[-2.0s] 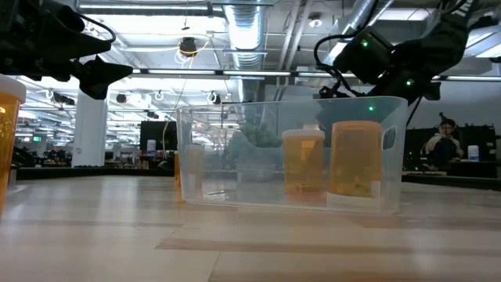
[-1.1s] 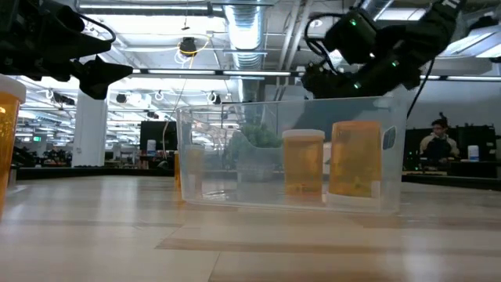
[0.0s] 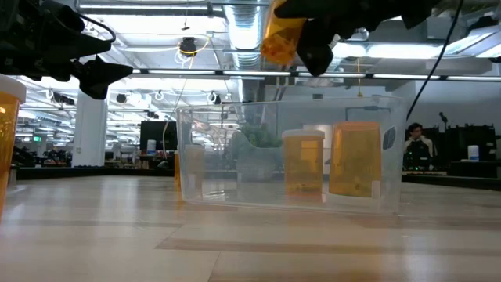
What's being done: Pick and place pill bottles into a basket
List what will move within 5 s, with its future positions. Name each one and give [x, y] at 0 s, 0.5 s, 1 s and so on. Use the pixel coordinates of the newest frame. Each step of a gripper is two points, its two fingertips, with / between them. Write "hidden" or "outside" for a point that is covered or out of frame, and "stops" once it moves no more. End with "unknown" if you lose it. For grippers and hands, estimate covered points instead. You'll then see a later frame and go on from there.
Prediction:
clear plastic basket: [291, 154] [291, 154] [291, 154] [289, 154] [286, 154] [284, 155] stops
large amber pill bottle: [355, 164] [355, 164] [355, 164] [353, 164] [350, 164] [347, 164] stops
white-capped amber pill bottle: [283, 30] [267, 71] [250, 112] [247, 125] [249, 131] [237, 149] [225, 168] [223, 172] stops
robot's right gripper: [279, 18]/[274, 40] [261, 50]/[258, 68] [247, 101]/[246, 115] [240, 118]/[241, 128] [243, 124]/[244, 132] [243, 122]/[243, 134] [214, 73]/[217, 94] [222, 45]/[215, 72] outside/[262, 16] outside outside

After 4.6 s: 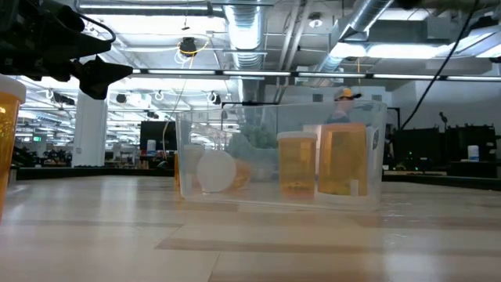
robot's right gripper: outside outside outside outside outside/[444, 4] outside/[419, 26] outside/[406, 21] outside/[410, 30] [451, 23]/[414, 58] [446, 18]/[410, 54] [443, 17]/[408, 54]

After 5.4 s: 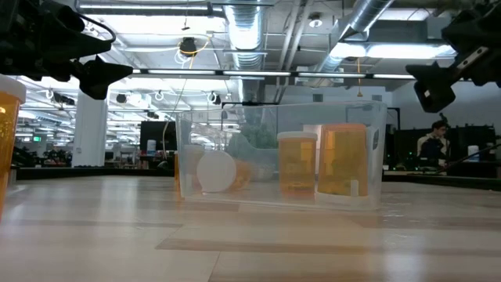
robot's left gripper: [132, 72]/[112, 52] [132, 72]/[112, 52] [132, 72]/[112, 52] [132, 72]/[112, 52] [131, 60]/[112, 25] [134, 61]/[121, 28] [134, 70]/[138, 66] [145, 107]/[154, 108] [158, 141]/[170, 143] [163, 158]/[178, 161] [179, 160]/[194, 164]
robot's right gripper: [441, 35]/[408, 68] [433, 41]/[403, 72] stops

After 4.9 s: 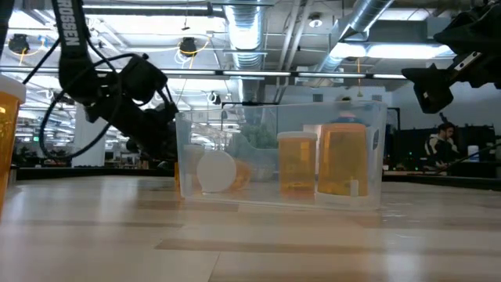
white-capped amber pill bottle: [184, 169] [185, 169] [192, 166] [208, 152] [229, 99] [229, 54] [215, 45] [223, 56] [229, 83] [227, 122] [228, 151]
robot's left gripper: [177, 161]/[192, 164] [185, 159]/[197, 160] [187, 159]/[198, 160] [210, 148]/[219, 146] [236, 95]/[241, 86] [245, 43]/[244, 22] [233, 51]/[227, 26] [244, 61]/[237, 35] [255, 85]/[247, 58] [248, 119]/[239, 99] [247, 124]/[233, 105]

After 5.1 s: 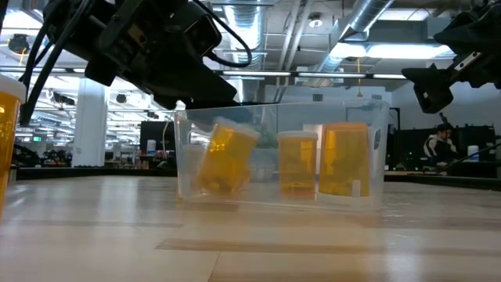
white-capped amber pill bottle: [228, 157] [255, 169] [266, 174] stops
white-capped amber pill bottle: [193, 166] [193, 166] [193, 166] [193, 166] [193, 166] [193, 166] [195, 166] [206, 147] [223, 116] [240, 85] [234, 89]
robot's left gripper: [247, 124]/[231, 105] [253, 94]/[245, 74] [229, 94]/[232, 79] [191, 119]/[196, 118] [165, 150]/[170, 151] [177, 168]/[182, 169] [187, 169]/[196, 171] [192, 168]/[200, 168] [208, 149]/[215, 146] [247, 85]/[251, 71] [248, 69]/[247, 47]

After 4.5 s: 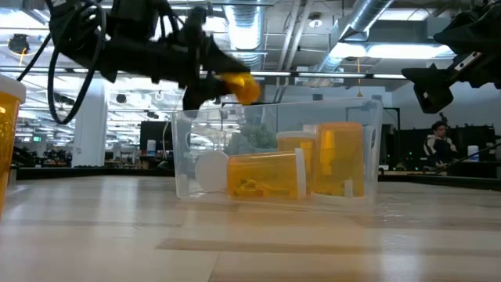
clear plastic basket: [277, 154] [277, 154] [277, 154] [274, 154] [258, 154] [243, 154] stops
large amber pill bottle: [339, 164] [339, 164] [339, 164] [331, 164] [289, 163] [248, 162] stops
white-capped amber pill bottle: [297, 164] [297, 164] [297, 164] [296, 165] [290, 168] [284, 172] [288, 173] stops
white-capped amber pill bottle: [221, 172] [221, 172] [221, 172] [218, 171] [206, 171] [194, 171] stops
white-capped amber pill bottle: [266, 174] [266, 174] [266, 174] [261, 174] [238, 173] [215, 172] stops
white-capped amber pill bottle: [240, 85] [234, 89] [229, 92] [254, 111] [254, 121] [254, 130] [255, 139] hidden hidden hidden hidden
robot's left gripper: [247, 85]/[251, 71] [248, 69]/[247, 47] [242, 101]/[241, 84] [266, 119]/[267, 105] [261, 138]/[264, 129] [259, 141]/[262, 133] [259, 141]/[264, 131] [274, 89]/[280, 74] [231, 88]/[232, 72] [189, 78]/[182, 59] [107, 84]/[66, 59]

